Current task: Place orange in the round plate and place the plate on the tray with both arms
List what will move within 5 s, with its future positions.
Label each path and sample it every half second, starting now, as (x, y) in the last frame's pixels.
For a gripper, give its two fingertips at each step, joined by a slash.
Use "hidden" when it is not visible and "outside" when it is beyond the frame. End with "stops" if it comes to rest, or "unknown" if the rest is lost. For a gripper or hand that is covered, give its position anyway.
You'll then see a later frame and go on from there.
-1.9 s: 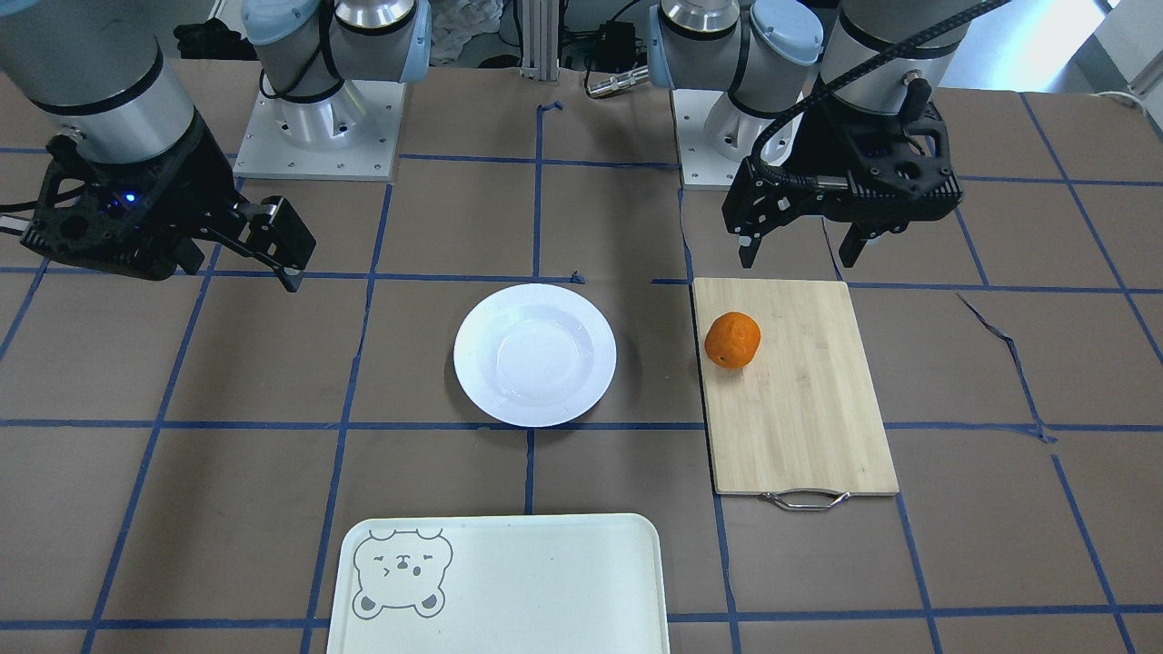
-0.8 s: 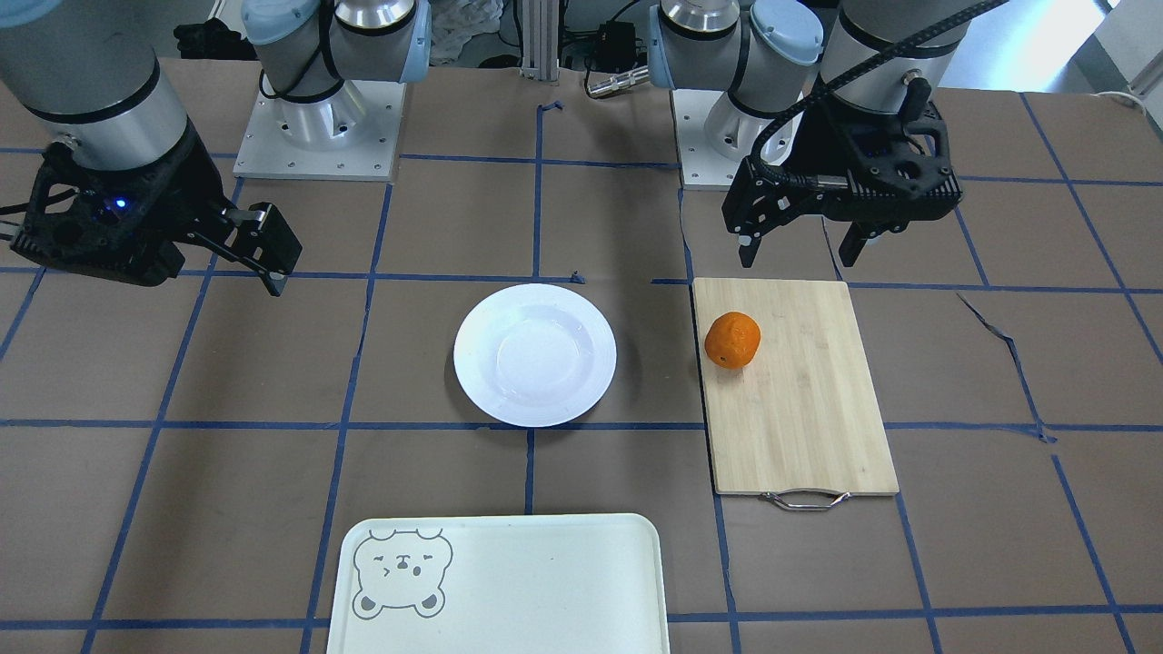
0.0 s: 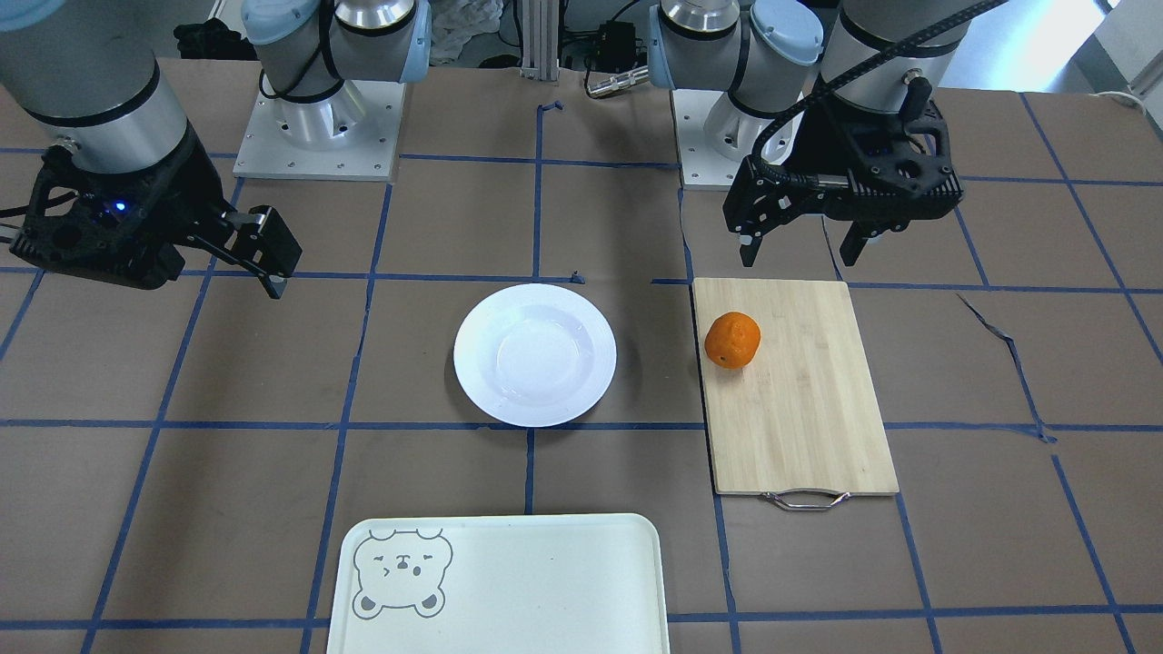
orange: (732, 340) (732, 340) (732, 340) (732, 340) (732, 340) (732, 340) (732, 340) (694, 338) (596, 334) (545, 347) (547, 376)
robot's left gripper: (842, 255)/(751, 258) (843, 249)/(752, 252) (825, 254)/(739, 242) (787, 285)/(722, 254) (777, 329)/(722, 295) (767, 346)/(717, 315) (760, 349)/(720, 325) (700, 338)/(654, 322) (600, 310)/(553, 305) (569, 321)/(523, 320) (586, 329)/(521, 329)
robot's right gripper: (278, 292)/(184, 275) (279, 294)/(185, 276) (279, 295)/(186, 278) (280, 296)/(186, 279) (283, 297)/(190, 280) (282, 305)/(190, 288) (284, 306)/(192, 289) (285, 307)/(193, 290) (285, 307)/(194, 291) (289, 309)/(198, 292) (279, 320)/(189, 302)

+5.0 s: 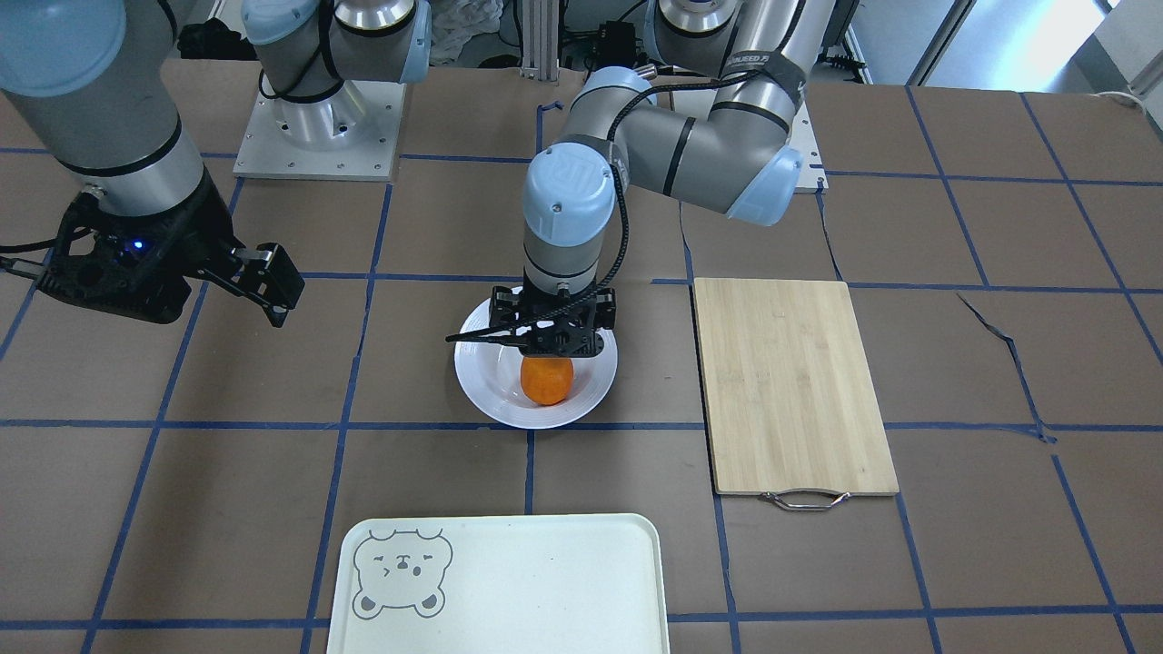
orange: (547, 376) (547, 376) (547, 376) (547, 376) (547, 376) (547, 376) (547, 376) (551, 372) (562, 362) (569, 361) (562, 398)
white round plate: (534, 354) (534, 354) (534, 354) (534, 354) (534, 354) (534, 354) (534, 354) (536, 354) (540, 352) (542, 359) (538, 400)
robot's left gripper: (582, 329)/(517, 328) (655, 311)/(582, 312) (728, 231)/(640, 226) (778, 237)/(685, 235) (819, 251)/(726, 253) (821, 251)/(728, 249) (824, 247)/(731, 243) stops
robot's right gripper: (280, 320)/(190, 301) (293, 327)/(206, 310) (363, 351)/(290, 344) (418, 362)/(355, 369) (458, 359)/(403, 378) (483, 361)/(439, 383) (497, 357)/(454, 379) (512, 350)/(471, 371) (501, 361)/(491, 366) (499, 369)/(495, 371) (501, 385)/(497, 387)

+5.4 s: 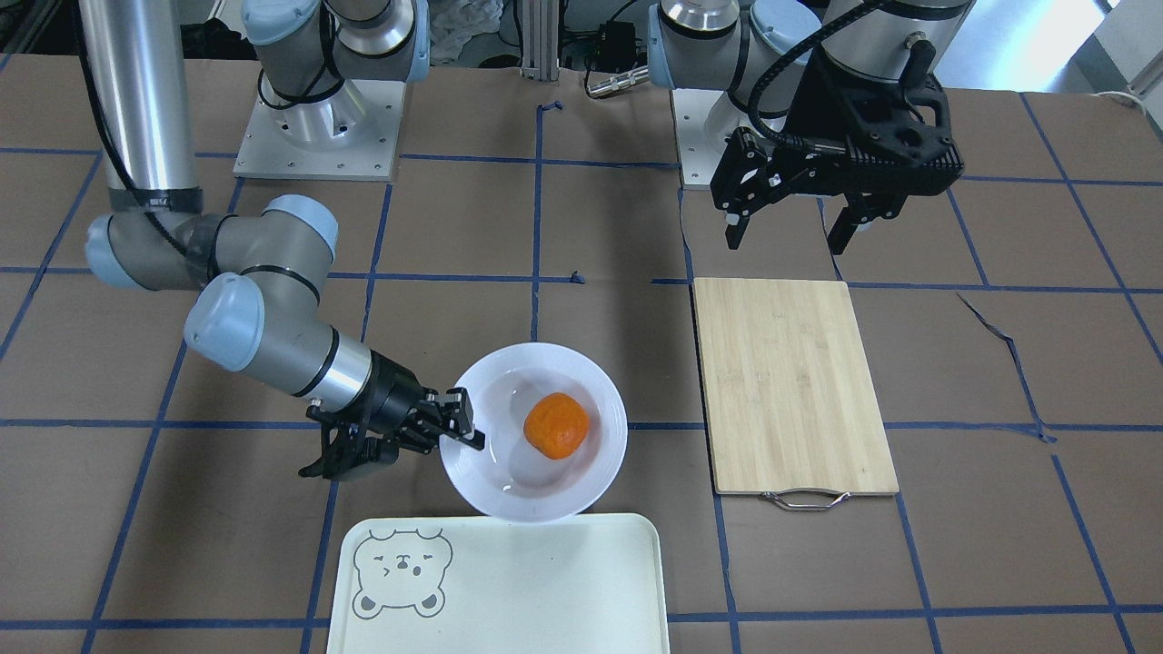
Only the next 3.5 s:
orange: (556, 425) (551, 524) (547, 616) stops
white round plate: (534, 431) (527, 517) (520, 598) stops
robot's right gripper: (483, 444)/(479, 445) (469, 575)/(465, 575) (465, 616)/(461, 617) (465, 619)/(448, 620) (439, 615)/(379, 612) (370, 522)/(297, 512) (325, 407)/(243, 394) (314, 320)/(228, 305)

